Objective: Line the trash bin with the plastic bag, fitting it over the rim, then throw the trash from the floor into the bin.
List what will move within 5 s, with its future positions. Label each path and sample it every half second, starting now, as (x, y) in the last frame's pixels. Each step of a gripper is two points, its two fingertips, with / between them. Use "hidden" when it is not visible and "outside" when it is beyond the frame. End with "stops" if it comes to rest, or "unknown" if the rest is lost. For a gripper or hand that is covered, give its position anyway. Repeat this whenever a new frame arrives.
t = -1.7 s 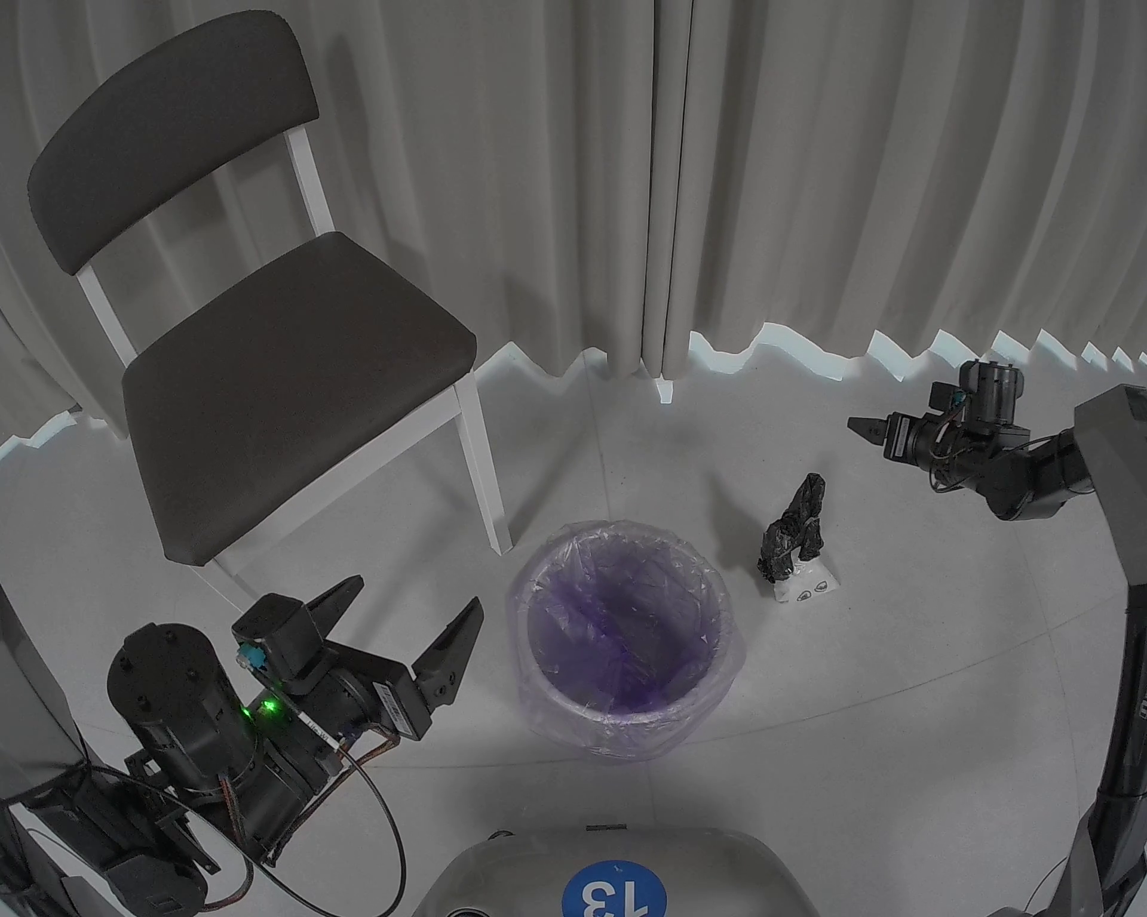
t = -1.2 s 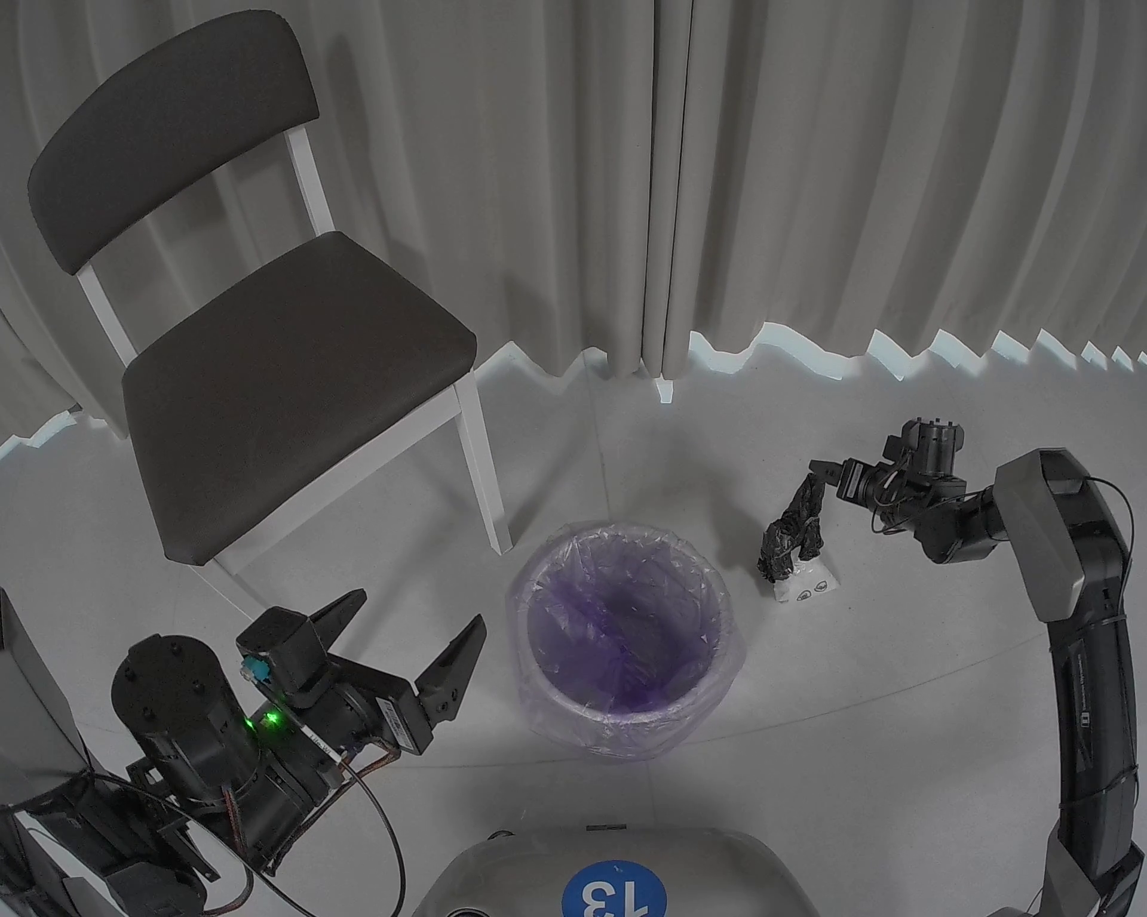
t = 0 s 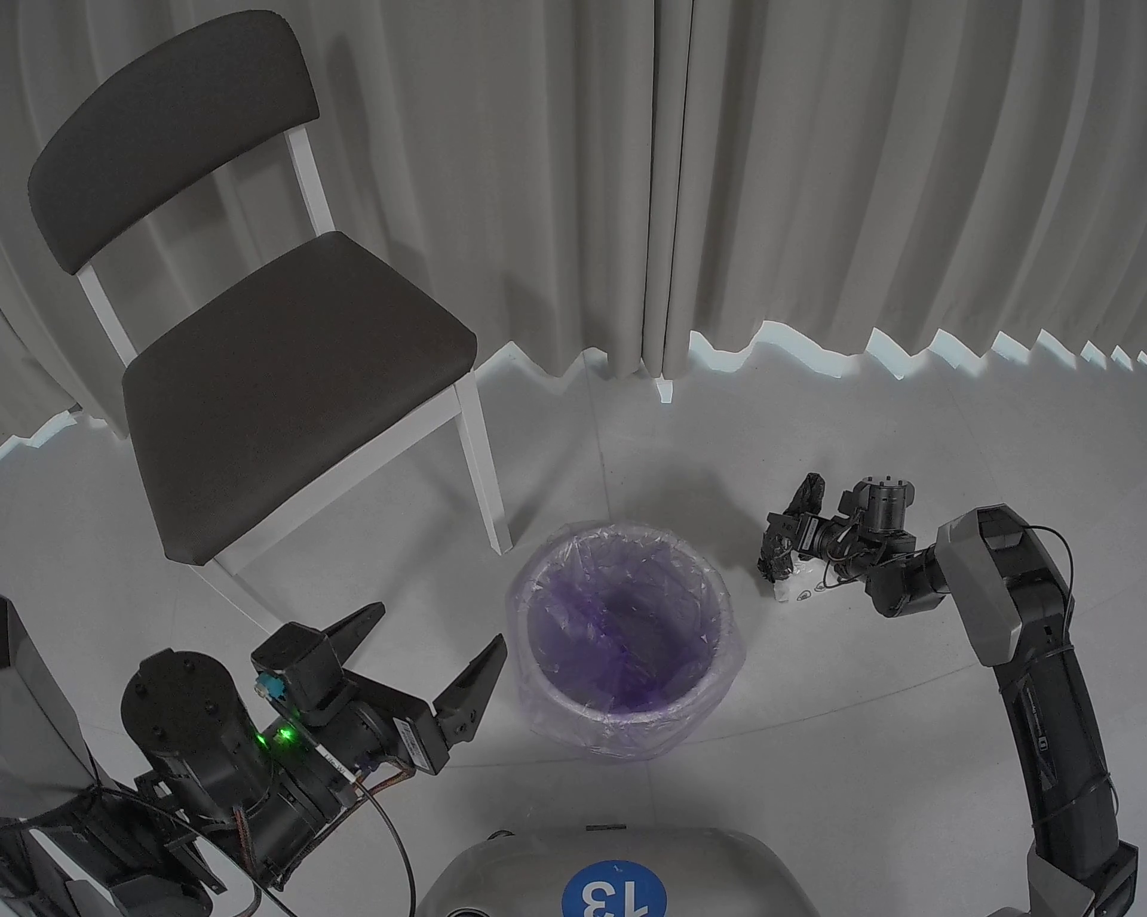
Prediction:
white carton stuffed with crumpled black plastic: (798, 545) (798, 545) (798, 545) (801, 541) (808, 535) (815, 529) (806, 499) (789, 453) (771, 407) (728, 417) (682, 479)
robot's left gripper: (386, 615)/(502, 652) (389, 620)/(505, 658) (390, 622)/(506, 660) (390, 622)/(506, 661) (390, 623)/(506, 661) (389, 625)/(505, 664) (393, 633)/(510, 675) (395, 634)/(511, 676) (399, 638)/(515, 681) stops
robot's right gripper: (771, 521)/(819, 537) (778, 527)/(826, 541) (780, 537)/(828, 549) (784, 537)/(823, 547) (806, 542)/(808, 543) (813, 538)/(815, 539) (831, 499)/(834, 500) (819, 430)/(822, 431) (784, 392)/(787, 393) (728, 418)/(732, 419) (679, 499)/(684, 499)

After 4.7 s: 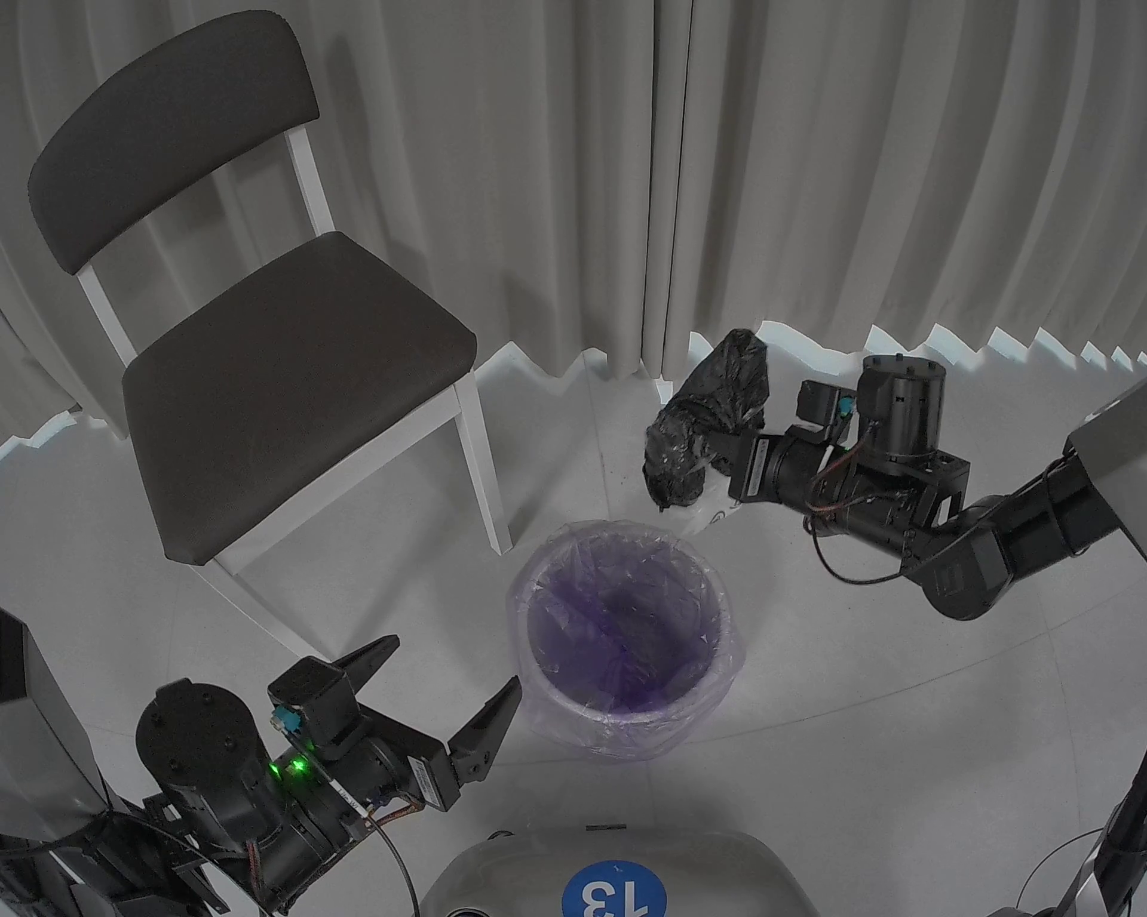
white carton stuffed with crumpled black plastic: (704, 435) (667, 509) (667, 532) (641, 550) (619, 566) (612, 579) (605, 592) (615, 595) (630, 595) (631, 597) (618, 592)
robot's left gripper: (401, 648)/(517, 694) (393, 621)/(513, 658) (368, 590)/(488, 611) (374, 596)/(492, 616) (382, 600)/(501, 623) (393, 609)/(513, 634) (394, 611)/(514, 637) stops
robot's right gripper: (705, 451)/(709, 451) (673, 518)/(678, 517) (680, 560)/(685, 558) (637, 551)/(642, 549) (620, 581)/(624, 579) (635, 606)/(639, 605) (611, 599)/(615, 598) (608, 605)/(611, 603) (663, 587)/(667, 586) (631, 606)/(635, 605) (626, 588)/(629, 587)

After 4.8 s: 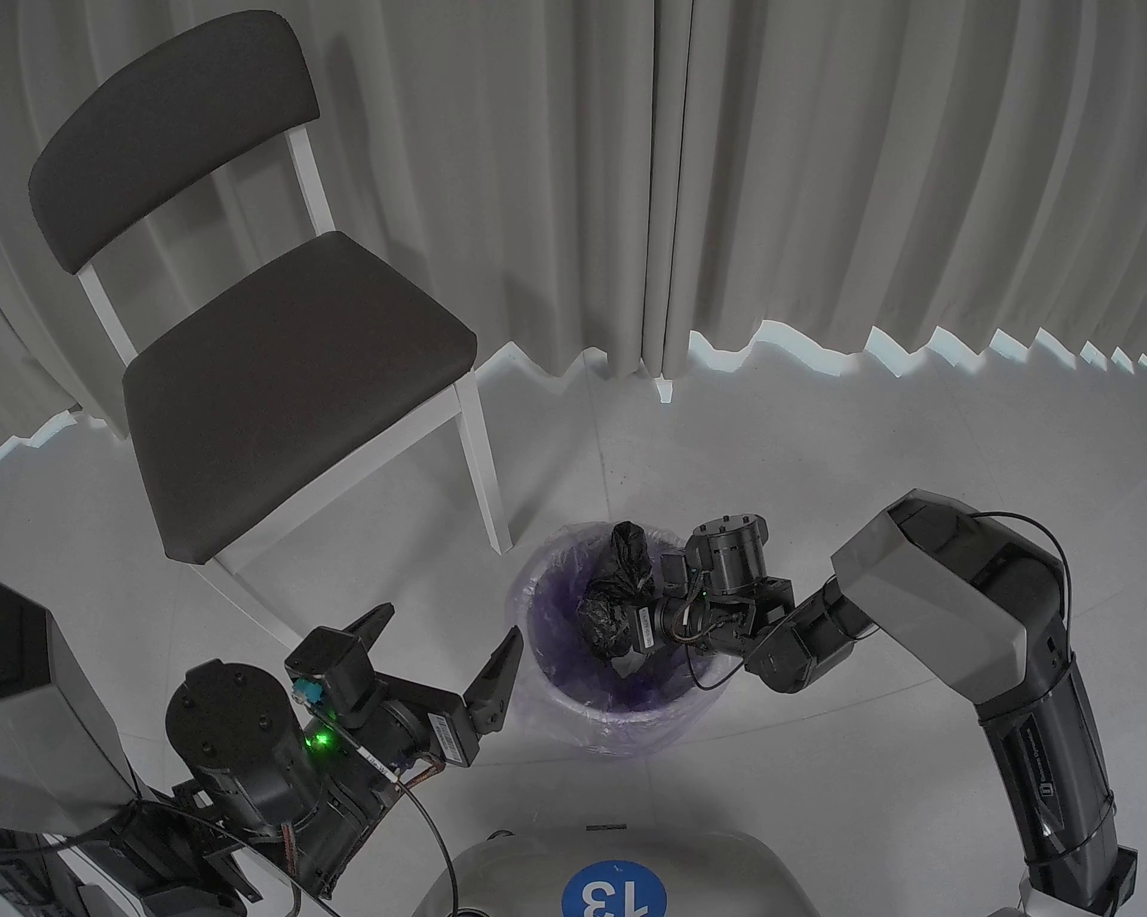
white carton stuffed with crumpled black plastic: (620, 602) (615, 577) (623, 600) (628, 624) (627, 622) (627, 608) (619, 637) stops
robot's left gripper: (395, 615)/(517, 643) (391, 617)/(513, 646) (390, 619)/(512, 648) (392, 619)/(515, 649) (392, 619)/(515, 649) (390, 616)/(514, 646) (390, 616)/(514, 646) (390, 617)/(514, 647) (384, 623)/(507, 654) (380, 633)/(501, 665) (379, 649)/(489, 689)
robot's right gripper: (626, 607)/(630, 606) (616, 563)/(619, 562) (628, 612)/(631, 610) (633, 633)/(636, 632) (628, 628)/(632, 626) (629, 608)/(633, 606) (601, 628)/(669, 595) (604, 609)/(674, 577) (632, 570)/(708, 538) (736, 530)/(815, 503) (833, 494)/(911, 485)

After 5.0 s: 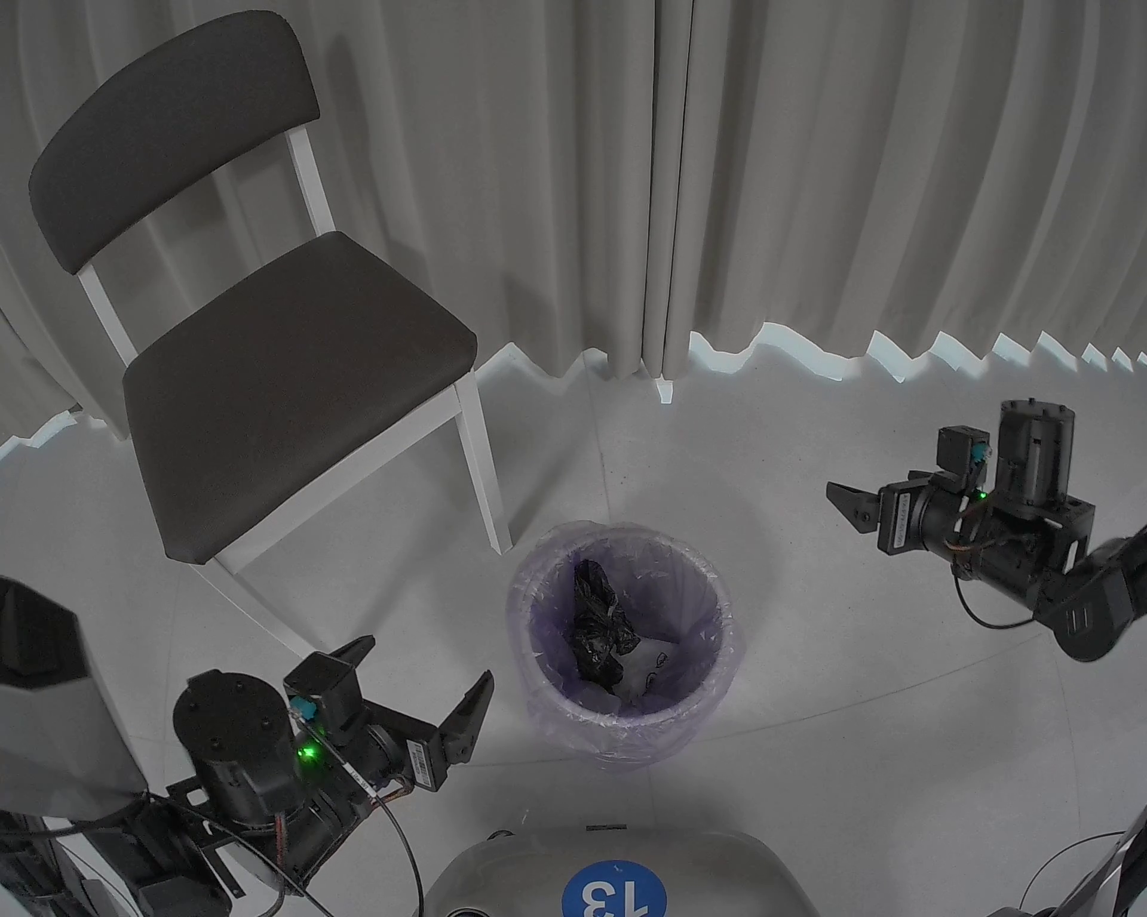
robot's left gripper: (379, 649)/(489, 689) (418, 686)/(497, 739) (482, 700)/(545, 760) (521, 705)/(578, 762) (552, 692)/(576, 716) (547, 702)/(550, 705) (543, 654)/(546, 657) (523, 629)/(525, 631) (528, 631)/(530, 633) (501, 612)/(542, 647) (456, 597)/(506, 646)
robot's right gripper: (833, 494)/(911, 485) (844, 525)/(917, 516) (841, 535)/(912, 524) (829, 539)/(901, 527) (823, 528)/(894, 520) (811, 535)/(883, 528) (810, 538)/(883, 531) (808, 544)/(880, 536) (802, 556)/(874, 547) stops

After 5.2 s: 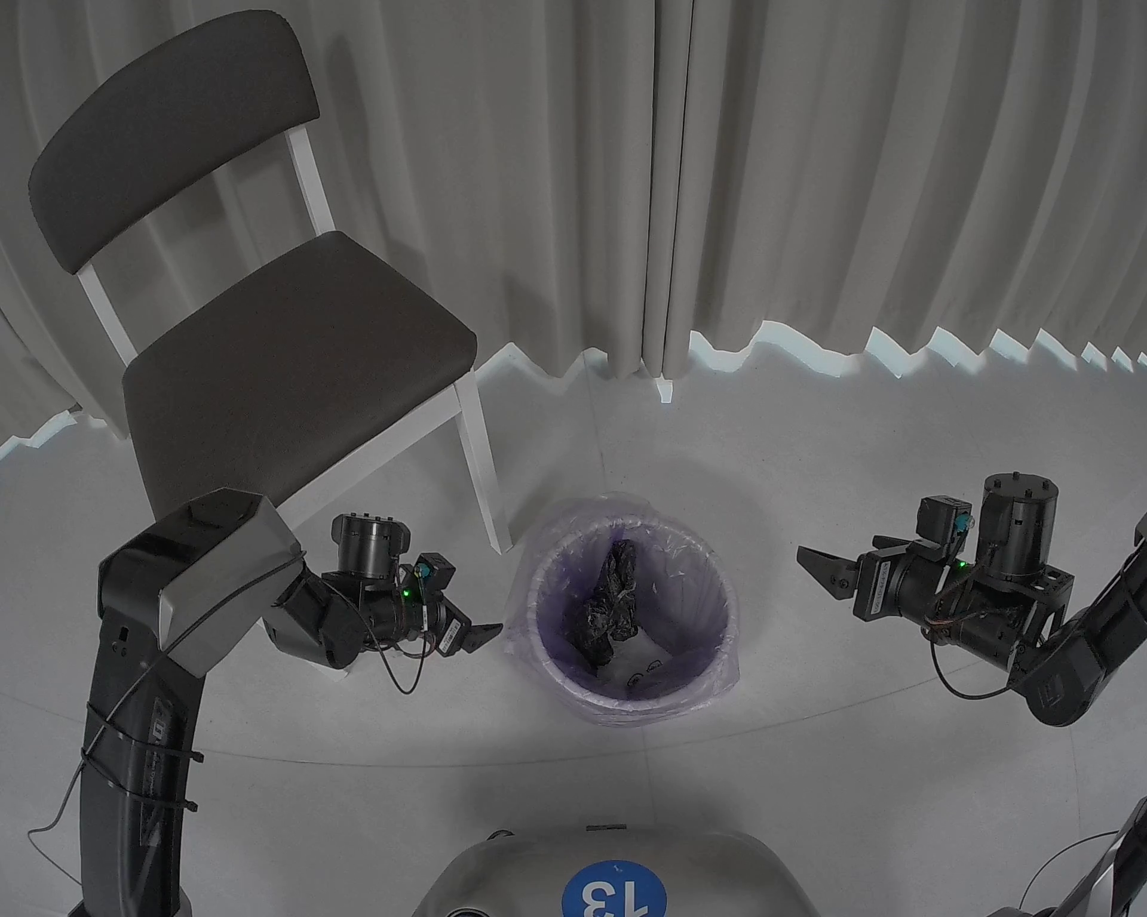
robot's left gripper: (446, 580)/(497, 628) (480, 577)/(531, 626) (494, 589)/(544, 639) (461, 594)/(513, 645) (430, 558)/(497, 612) (353, 466)/(442, 500) (211, 424)/(305, 447) (41, 378)/(116, 390) outside outside outside
robot's right gripper: (801, 556)/(872, 547) (799, 559)/(871, 550) (796, 566)/(867, 556) (795, 570)/(866, 560) (798, 582)/(870, 572) (857, 584)/(933, 570) (1009, 509)/(1074, 497) outside outside stops

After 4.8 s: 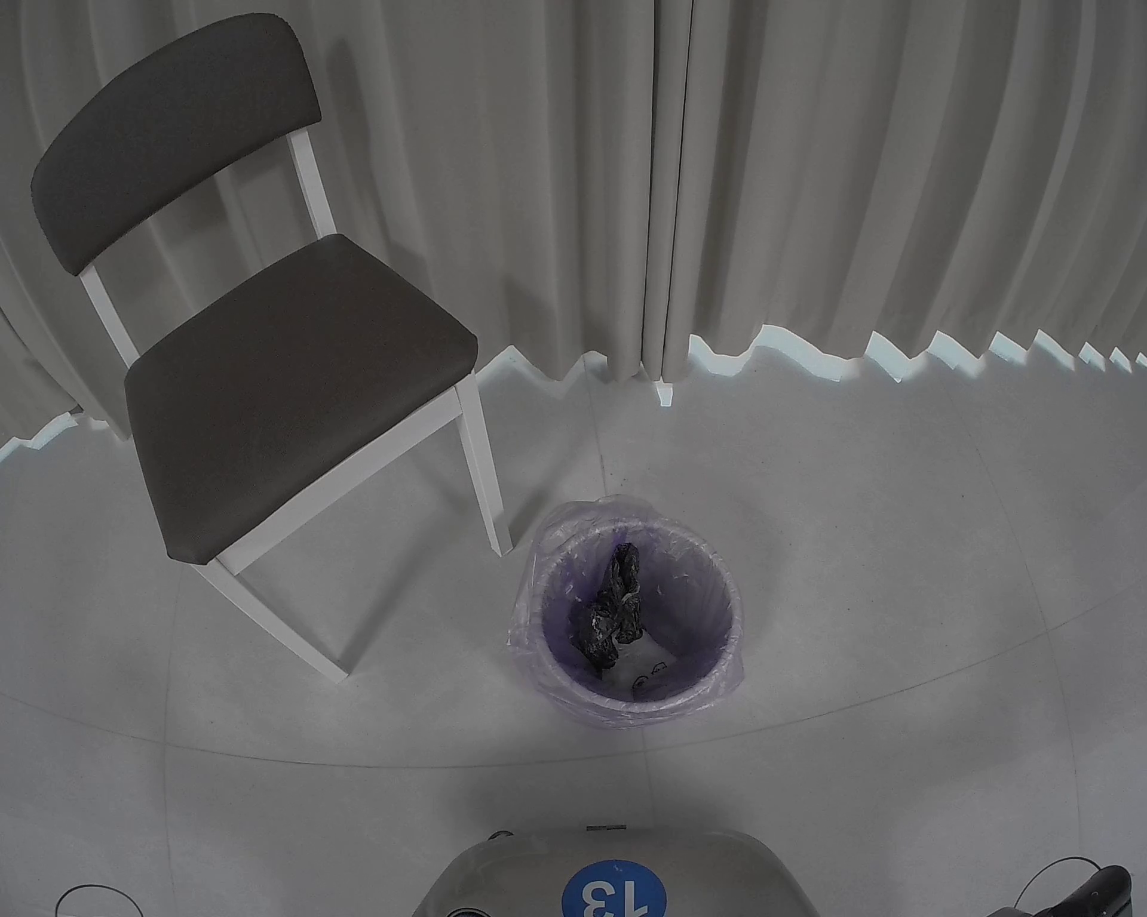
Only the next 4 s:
robot's left gripper: outside outside outside/(54, 750) (61, 770)/(142, 811) stops
robot's right gripper: outside outside outside outside outside (1097, 755)/outside (1084, 772)/(1137, 721) (1074, 778)/(1138, 723) (1081, 768)/(1141, 729)

